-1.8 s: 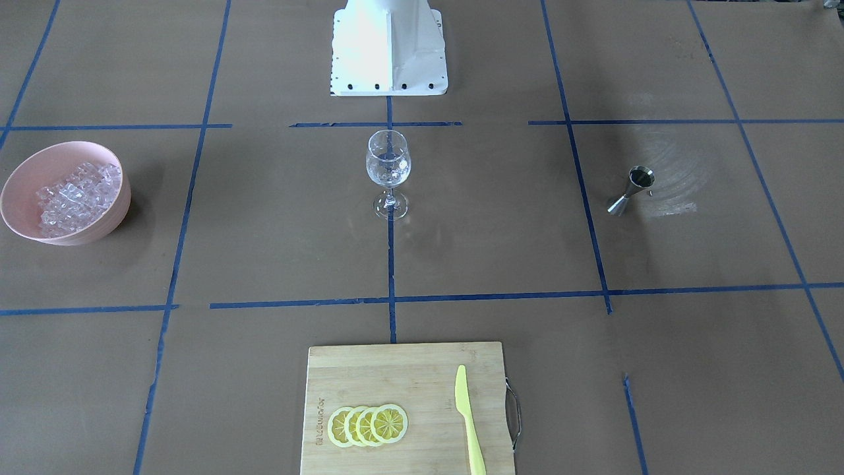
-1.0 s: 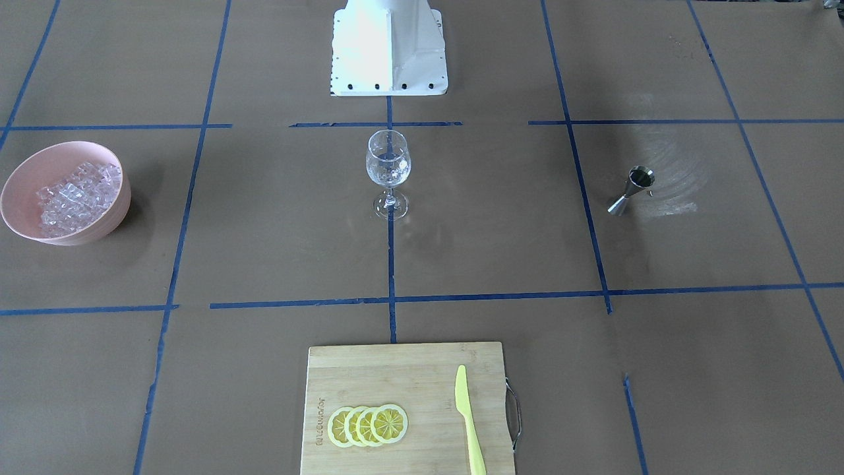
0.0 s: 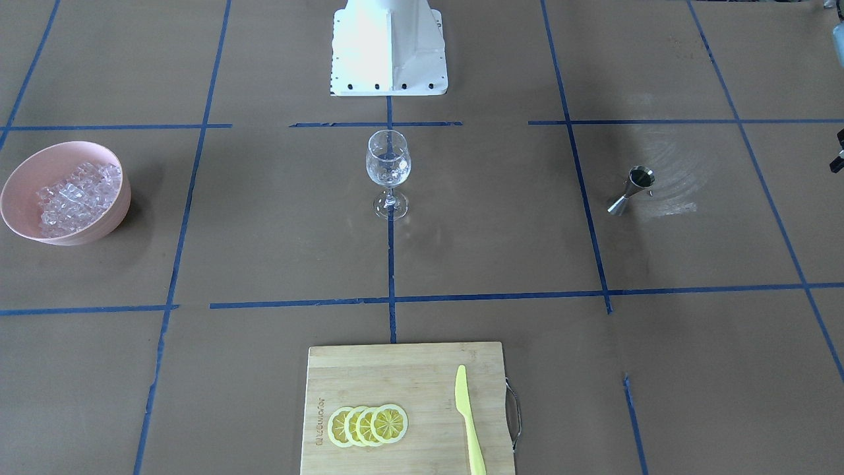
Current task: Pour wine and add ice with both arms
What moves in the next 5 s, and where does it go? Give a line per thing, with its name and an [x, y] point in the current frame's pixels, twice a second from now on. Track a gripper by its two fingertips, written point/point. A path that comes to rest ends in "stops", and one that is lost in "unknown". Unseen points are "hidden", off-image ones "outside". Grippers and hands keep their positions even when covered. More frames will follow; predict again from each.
robot's left gripper: outside/[834, 170] [793, 203]/[743, 187] [740, 179]/[695, 168] [692, 168]/[650, 158] [669, 161]/[627, 151] [647, 171]/[605, 164] [641, 178]/[599, 173] [649, 184]/[606, 180] [652, 195]/[609, 194] [652, 200]/[615, 199] [648, 202]/[619, 201]

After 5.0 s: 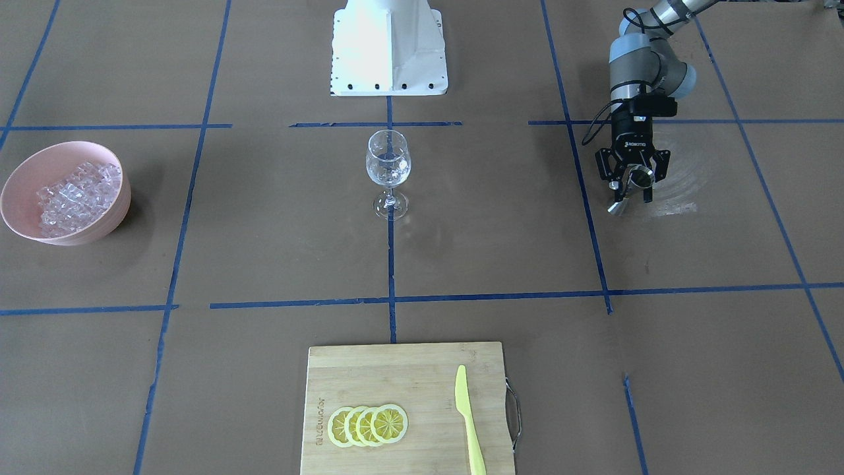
steel jigger: [632, 189] [632, 188] [632, 187] [602, 180] [549, 170] [500, 159] [458, 148] [433, 142] [430, 146] [429, 149] [427, 152]
robot's left gripper: [647, 202]/[620, 201] [638, 204]/[627, 204] [635, 203]/[626, 203] [613, 198]/[603, 197] [550, 192]/[539, 190] [501, 174]/[490, 172] [447, 162]/[437, 158] [436, 160]/[427, 156] [434, 162]/[427, 159] [432, 165]/[426, 162] [425, 165]/[421, 162]

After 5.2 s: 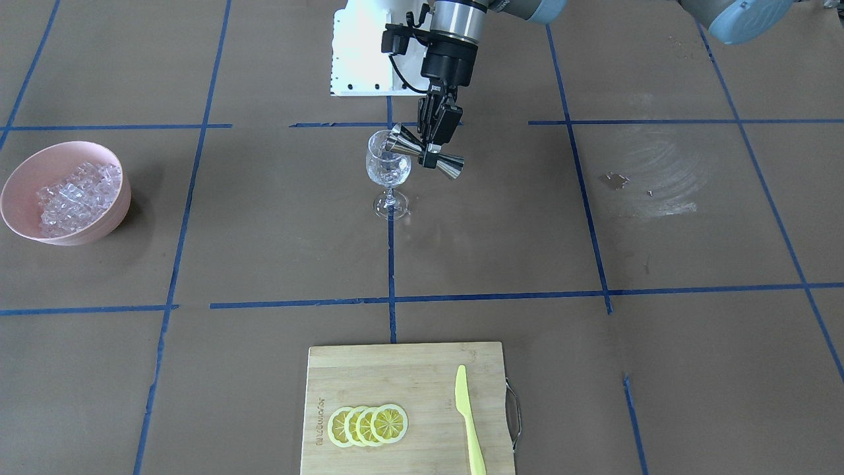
steel jigger: [426, 153] [431, 154] [434, 153] [437, 151] [440, 149] [510, 156] [585, 164] [641, 172] [669, 181] [668, 185] [661, 186]
robot's left gripper: [428, 166]/[425, 164] [435, 167]/[432, 165] [440, 169]/[440, 167] [437, 167]/[437, 165] [444, 164]/[440, 163] [490, 165]/[481, 162] [582, 180]/[571, 176] [656, 189]/[645, 186] [672, 197]/[662, 195] [665, 199]/[655, 197] [661, 201]/[651, 199]
robot's right gripper: outside outside outside outside outside outside [23, 195]/outside [33, 197]/outside stops

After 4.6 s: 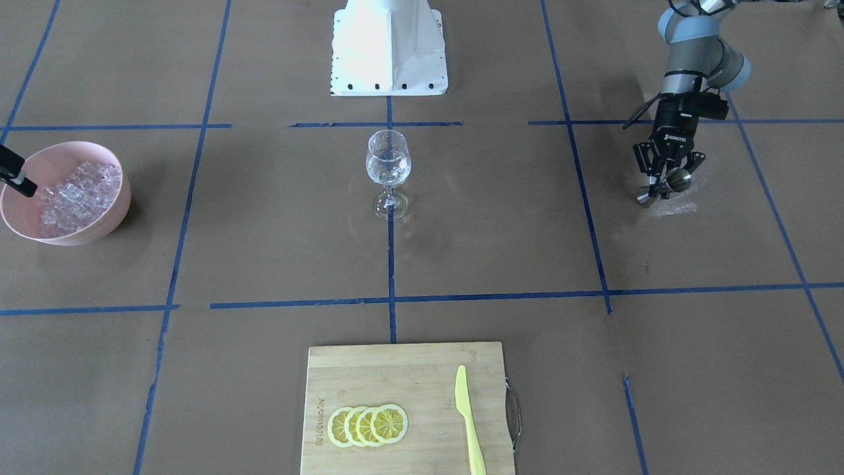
steel jigger: [666, 186] [659, 186] [653, 185] stops
robot's left gripper: [663, 199]/[653, 198] [659, 201]/[650, 199] [647, 202]/[637, 200] [648, 201]/[634, 199] [655, 200]/[629, 195] [664, 186]/[624, 175] [684, 161]/[645, 148] [733, 167]/[692, 155] [789, 184]/[741, 171] [811, 184]/[765, 172] [812, 184]/[767, 171]
robot's right gripper: [33, 193]/outside [33, 194]/outside [33, 193]/outside [34, 193]/outside [34, 193]/outside [33, 192]/outside [30, 191]/outside [36, 180]/outside [63, 179]/[13, 181] [79, 185]/[34, 178] [94, 188]/[53, 177]

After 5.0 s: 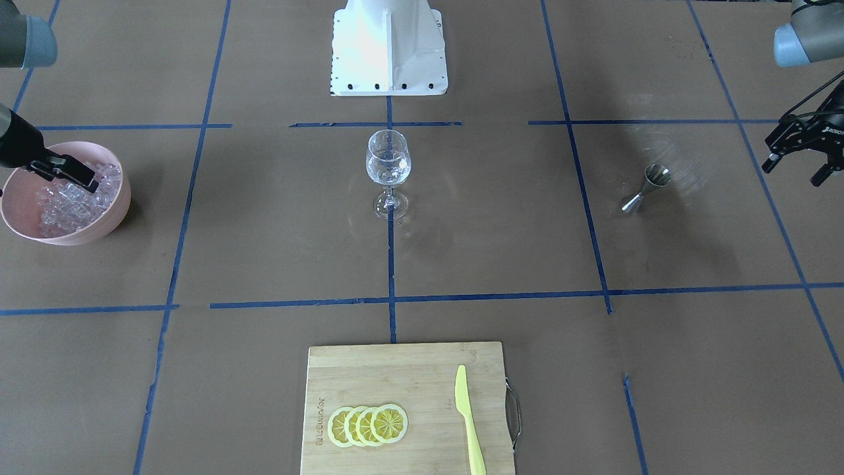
clear ice cube: [76, 185] [76, 185] [76, 185] [105, 185] [215, 180] [353, 146] [372, 145] [384, 150] [387, 162] stops
robot's left gripper: [812, 184]/[767, 171] [812, 184]/[767, 171] [813, 184]/[767, 171] [813, 183]/[767, 170] [813, 184]/[767, 169] [813, 184]/[767, 170] [813, 184]/[767, 170] [813, 183]/[768, 170] [813, 184]/[768, 171] [820, 184]/[773, 172] [842, 199]/[794, 187]
robot's right gripper: [94, 188]/[53, 177] [90, 192]/[62, 184] [82, 192]/[70, 189] [92, 184]/[81, 183] [237, 181]/[226, 179] [369, 147]/[358, 145] [391, 140]/[379, 138] [401, 138]/[370, 134] [349, 164]/[308, 153] [158, 206]/[109, 195] outside

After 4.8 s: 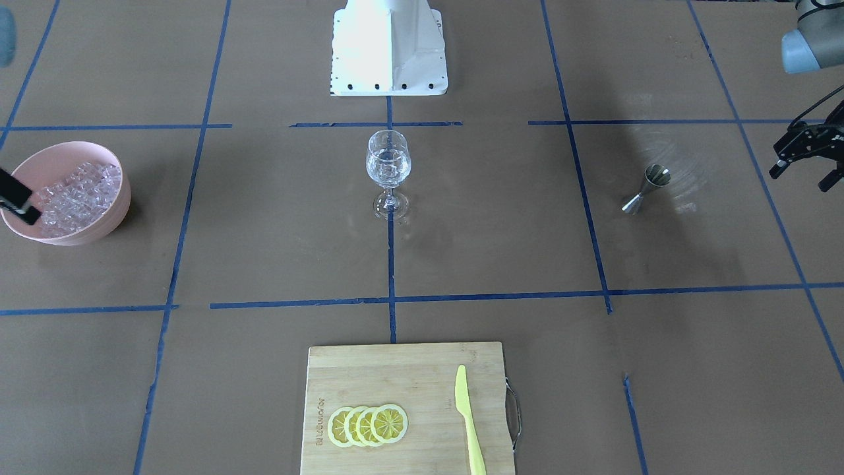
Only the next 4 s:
robot's left gripper: [821, 189]/[775, 176] outside/[842, 196] outside outside outside outside outside outside outside
robot's right gripper: [36, 220]/outside outside outside outside outside outside outside outside outside

